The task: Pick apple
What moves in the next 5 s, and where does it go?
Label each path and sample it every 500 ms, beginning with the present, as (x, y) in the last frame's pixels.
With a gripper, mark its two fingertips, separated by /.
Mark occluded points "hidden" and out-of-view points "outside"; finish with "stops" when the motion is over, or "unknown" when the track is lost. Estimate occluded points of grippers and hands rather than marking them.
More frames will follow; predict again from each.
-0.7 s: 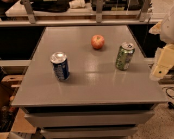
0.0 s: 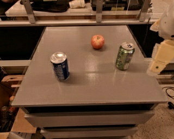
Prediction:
robot gripper: (151, 74)/(151, 29) (138, 60)/(142, 21) (128, 53)/(137, 18) (121, 49)/(135, 18) (114, 45)/(133, 18) (106, 40)/(131, 18) (95, 33)/(125, 18) (85, 30)/(118, 22) (80, 29)/(115, 27) (77, 30)/(114, 32) (75, 33)/(112, 37)

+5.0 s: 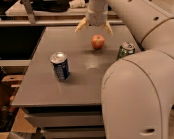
red apple: (98, 42) (98, 42) (98, 42) (98, 42) (98, 42) (98, 42) (98, 42) (98, 41) (99, 39) (100, 35) (100, 31)
robot gripper: (75, 33)/(112, 37) (76, 37)/(112, 40) (77, 40)/(112, 42) (80, 41)/(115, 44) (82, 41)/(116, 44) (83, 41)/(114, 44) (86, 42)/(111, 44) (89, 42)/(107, 45) (90, 40)/(107, 42) (91, 36)/(108, 39) (91, 32)/(109, 35)

